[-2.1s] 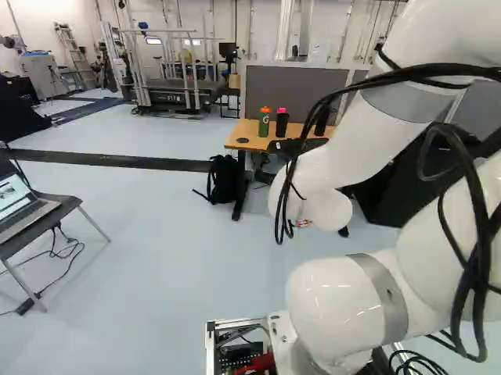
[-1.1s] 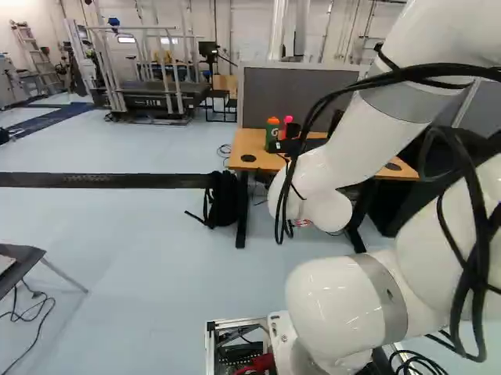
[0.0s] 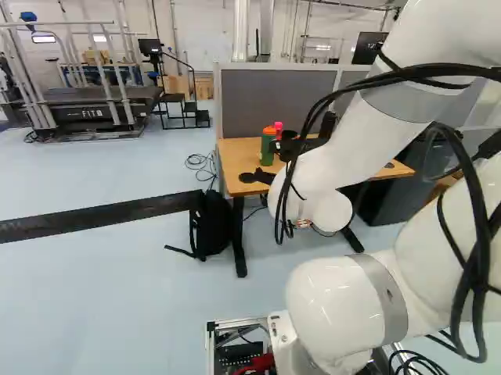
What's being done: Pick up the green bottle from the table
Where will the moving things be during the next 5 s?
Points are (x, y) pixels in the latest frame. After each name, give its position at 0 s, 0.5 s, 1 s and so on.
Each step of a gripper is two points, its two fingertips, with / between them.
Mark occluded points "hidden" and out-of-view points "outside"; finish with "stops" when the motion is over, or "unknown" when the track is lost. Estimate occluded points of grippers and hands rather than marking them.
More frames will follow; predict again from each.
robot's right gripper: (259, 170)/(293, 168) (253, 168)/(286, 166) (252, 163)/(284, 161) (252, 157)/(282, 157) (248, 151)/(278, 153) (246, 147)/(274, 151) (249, 146)/(275, 153) (252, 146)/(277, 155) (253, 142)/(276, 152) (258, 144)/(270, 149) (259, 142)/(270, 147)

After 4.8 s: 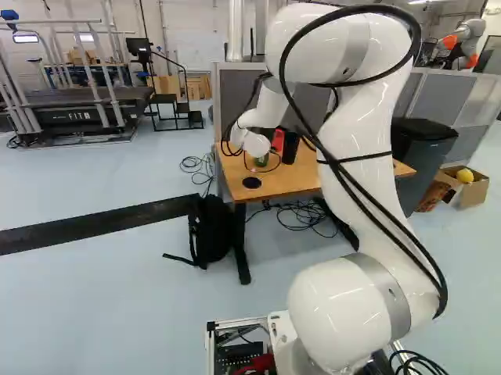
green bottle with orange cap: (263, 147) (265, 141) (270, 135) hidden hidden hidden hidden hidden (277, 168) (277, 176) (277, 179)
robot's right gripper: (259, 144)/(270, 149) (261, 138)/(272, 143) (269, 130)/(280, 135) (273, 123)/(285, 127) (275, 121)/(289, 125) (276, 123)/(289, 127) (275, 130)/(288, 133) (272, 144)/(286, 146) (269, 159)/(284, 159) (268, 167)/(283, 167) (267, 168)/(282, 168)

